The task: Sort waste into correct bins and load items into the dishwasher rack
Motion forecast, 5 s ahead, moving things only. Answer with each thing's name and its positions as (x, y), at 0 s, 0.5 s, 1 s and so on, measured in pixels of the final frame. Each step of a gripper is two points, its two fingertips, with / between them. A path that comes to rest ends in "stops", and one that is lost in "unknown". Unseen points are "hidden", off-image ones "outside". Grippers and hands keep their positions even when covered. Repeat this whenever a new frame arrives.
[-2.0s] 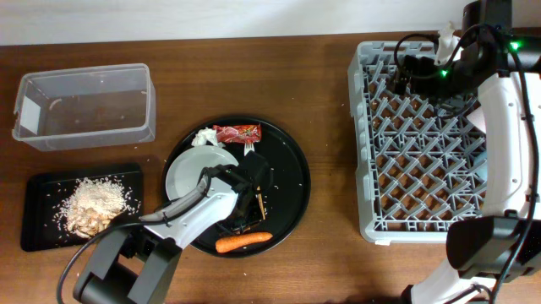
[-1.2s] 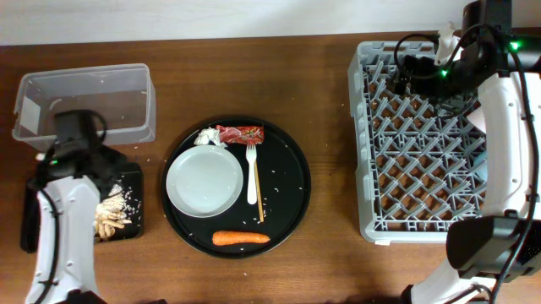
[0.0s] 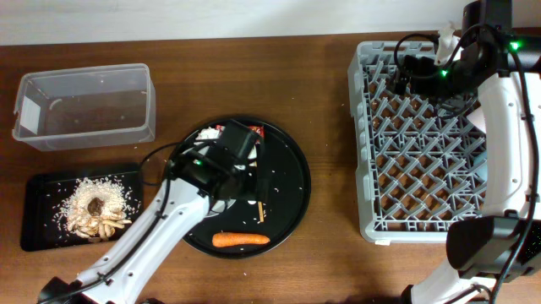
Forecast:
orange carrot: (240, 239) (240, 239) (240, 237) (240, 236) (240, 236) (240, 237) (244, 234) (216, 196) (138, 168) (92, 185) (97, 191)
crumpled white napkin: (208, 138) (208, 138) (208, 138) (208, 138) (208, 138) (208, 138) (192, 150) (178, 160) stops
red snack wrapper: (240, 134) (240, 134) (240, 134) (240, 134) (240, 134) (240, 134) (222, 140) (206, 145) stops
white round plate: (204, 181) (204, 181) (204, 181) (204, 181) (204, 181) (204, 181) (197, 192) (192, 203) stops
wooden chopstick: (256, 178) hidden hidden hidden hidden hidden hidden hidden (236, 174) stops
white plastic fork: (251, 174) hidden hidden (251, 174) (251, 174) (251, 174) (241, 176) (233, 178) stops
round black tray: (236, 186) (236, 186) (236, 186) (236, 186) (236, 186) (236, 186) (229, 191) (223, 195) stops
robot's left gripper: (218, 180)/(261, 182) (233, 217)/(262, 234) (234, 226)/(259, 247) (236, 228)/(257, 245) (257, 220)/(267, 228) (236, 226)/(250, 237) (241, 233)/(252, 240) (249, 206)/(256, 210) (118, 154)/(124, 148) (84, 200)/(87, 191) (97, 195)/(105, 171)

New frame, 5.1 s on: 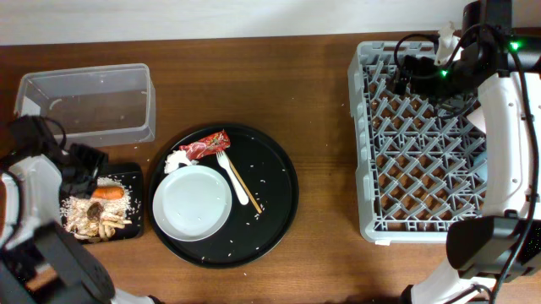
crumpled white napkin: (178, 160) (178, 160) hidden hidden hidden hidden hidden hidden hidden (104, 119) (104, 119)
robot's left gripper: (98, 187)/(108, 163) (180, 143)/(210, 127) (176, 156)/(200, 146) (174, 159)/(195, 149) (180, 164)/(187, 160) (179, 141)/(179, 141) (100, 79)/(102, 76) (118, 72)/(153, 51) (215, 124)/(248, 135) (213, 144)/(241, 153) (213, 142)/(232, 148)

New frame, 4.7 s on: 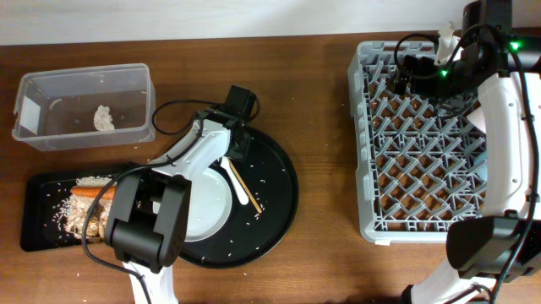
robot's left gripper: (212, 140)/(237, 148) (218, 145)/(227, 148) (220, 127)/(220, 127) (89, 68)/(89, 68) (88, 107)/(128, 95) (100, 134)/(138, 108) stops
robot's right gripper: (388, 86)/(427, 99) (388, 86)/(427, 99) (388, 86)/(427, 99) (388, 86)/(427, 99) (388, 86)/(427, 99) (388, 86)/(427, 99) (319, 86)/(350, 96) (290, 98)/(324, 102) (260, 123)/(294, 115) (237, 140)/(270, 127) (214, 184)/(234, 171)

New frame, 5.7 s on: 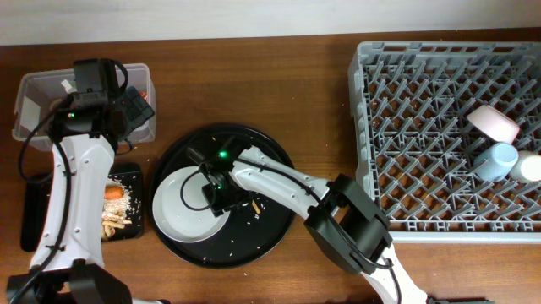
white round plate: (192, 203) (194, 222) (289, 158) (421, 89) (440, 89) (428, 94) stops
robot's right gripper: (216, 212)/(233, 204) (231, 209)/(231, 209) (303, 141)/(303, 141) (488, 96)/(489, 96) (470, 91)/(472, 91) (315, 91)/(352, 93) (232, 149)/(268, 133) (247, 137)/(286, 125) (249, 139)/(288, 128) (247, 136)/(287, 125) (253, 125)/(287, 114)

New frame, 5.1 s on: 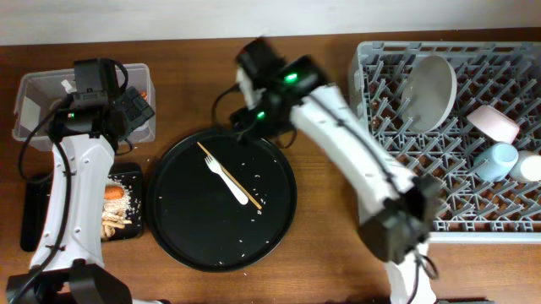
robot's right gripper: (237, 141)/(266, 130) (209, 188)/(230, 173) (216, 200)/(232, 188) (228, 192)/(232, 189) (241, 169)/(250, 164) (229, 186)/(237, 180) (248, 165)/(248, 165) (382, 93)/(382, 93) (359, 114)/(399, 115) (208, 177)/(240, 158) (206, 179)/(232, 160)

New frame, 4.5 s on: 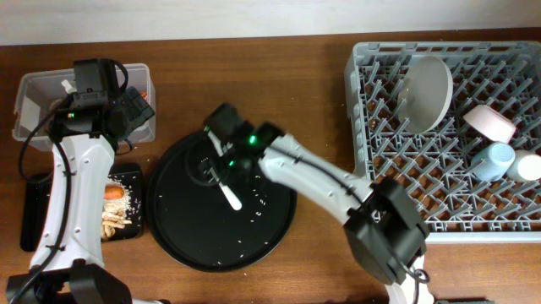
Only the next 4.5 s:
white plastic fork: (221, 183) (221, 183) (225, 185) (256, 173) (326, 141) (368, 124) (368, 128) (367, 132) stops
robot's right gripper: (208, 177)/(240, 158) (206, 179)/(232, 160) (216, 177)/(226, 170) (228, 176)/(228, 176) (382, 94)/(382, 94) (362, 116)/(381, 114) (403, 98)/(457, 104) (379, 178)/(420, 193) (369, 163)/(409, 175) (376, 186)/(417, 182)

